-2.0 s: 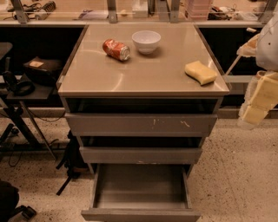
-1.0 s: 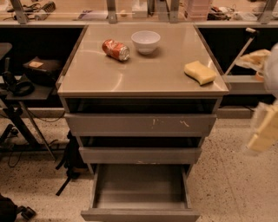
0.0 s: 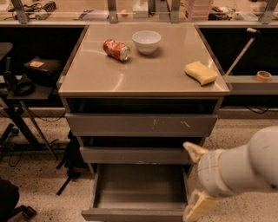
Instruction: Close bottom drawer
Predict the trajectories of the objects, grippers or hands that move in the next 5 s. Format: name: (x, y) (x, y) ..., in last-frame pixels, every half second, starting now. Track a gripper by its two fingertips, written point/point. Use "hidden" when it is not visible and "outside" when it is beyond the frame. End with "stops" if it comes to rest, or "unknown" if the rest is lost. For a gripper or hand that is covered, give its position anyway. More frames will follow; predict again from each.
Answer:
robot gripper: (184, 144)/(185, 219) (184, 154)/(186, 220) (186, 160)/(187, 220) (191, 181)/(189, 220) (196, 202)/(192, 220) (194, 207)/(191, 220) (192, 213)/(189, 220) outside outside outside outside

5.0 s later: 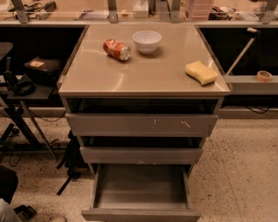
gray bottom drawer: (141, 193) (141, 193) (141, 193) (141, 193) (141, 192) (141, 191) (141, 191) (141, 186) (141, 182) (141, 177) (141, 173)
robot gripper: outside outside outside outside outside outside (144, 219)/(139, 220) (143, 211)/(137, 220) (142, 202)/(135, 220) (134, 194)/(128, 220) (127, 186)/(120, 220)

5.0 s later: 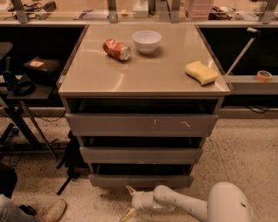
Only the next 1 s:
robot gripper: (127, 186)/(120, 220) (126, 182)/(118, 216) (126, 178)/(116, 210)

